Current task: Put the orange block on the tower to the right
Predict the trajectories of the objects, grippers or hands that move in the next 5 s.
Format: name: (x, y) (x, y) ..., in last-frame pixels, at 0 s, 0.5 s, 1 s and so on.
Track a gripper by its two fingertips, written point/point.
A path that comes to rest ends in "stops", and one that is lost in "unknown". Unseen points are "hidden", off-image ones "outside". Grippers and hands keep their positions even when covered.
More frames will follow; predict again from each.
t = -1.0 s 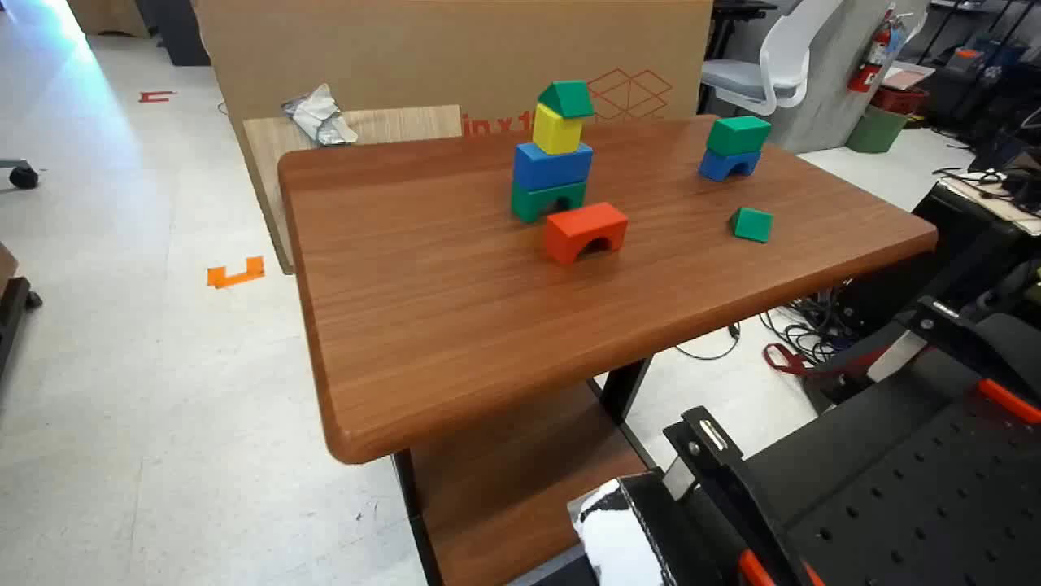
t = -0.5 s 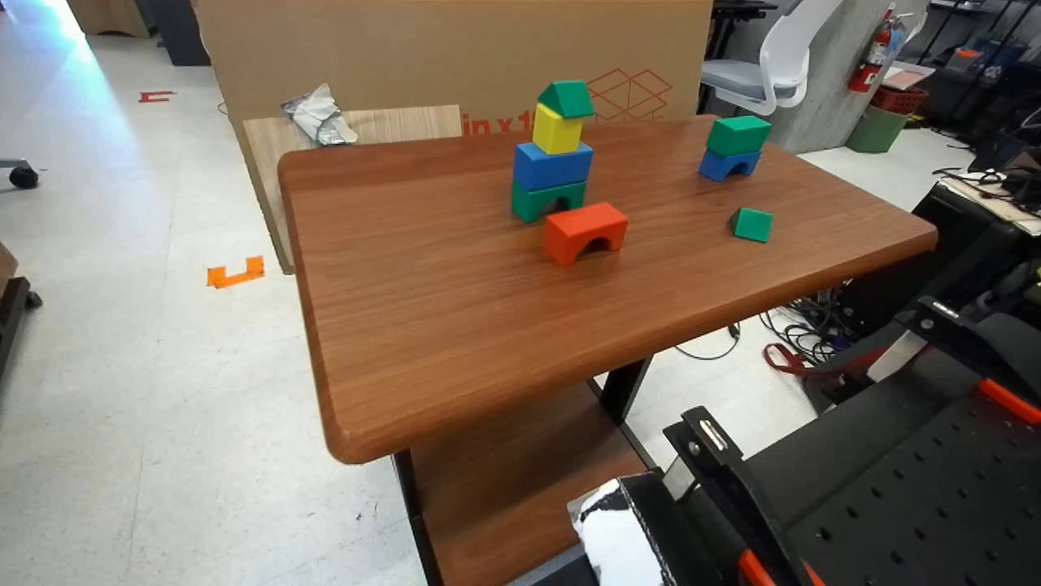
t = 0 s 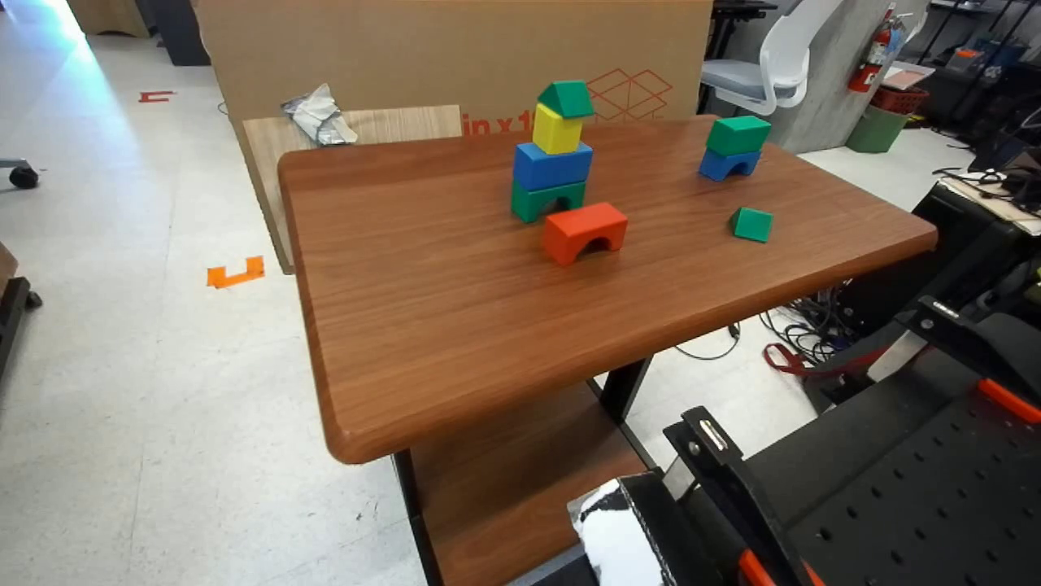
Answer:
orange arch block: (586, 233) (586, 233) (586, 233) (586, 233) (586, 233) (586, 233) (586, 233) (599, 228) (638, 214) (684, 192) (751, 134)
black robot gripper: outside outside outside (620, 123)/(729, 104) (607, 186)/(704, 158) (576, 199)/(669, 172) (555, 228)/(639, 198) (564, 245)/(635, 216) (601, 232)/(671, 204) (645, 209)/(713, 184) (714, 147)/(779, 126)

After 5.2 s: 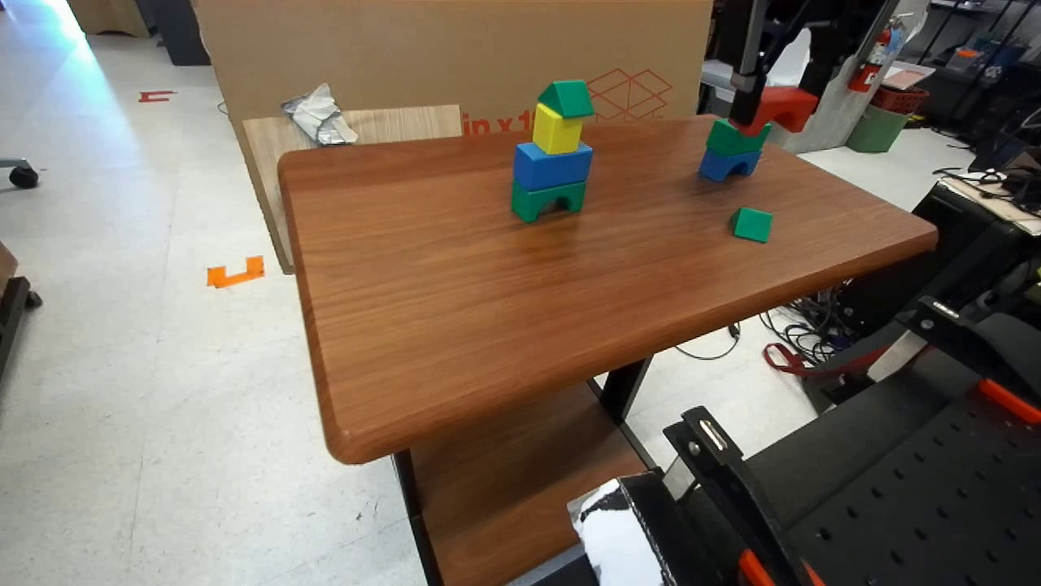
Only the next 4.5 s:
orange arch block: (778, 111) (794, 90) (802, 84) (806, 85) (797, 86) (774, 95) (759, 101) stops
black robot gripper: (742, 122)/(805, 103) (763, 102)/(820, 82) (776, 95)/(827, 76) (782, 96)/(829, 77) (774, 98)/(819, 79) (752, 106)/(795, 88) (737, 113)/(781, 94) (731, 115)/(781, 97) (735, 92)/(797, 79) (748, 52)/(817, 46)

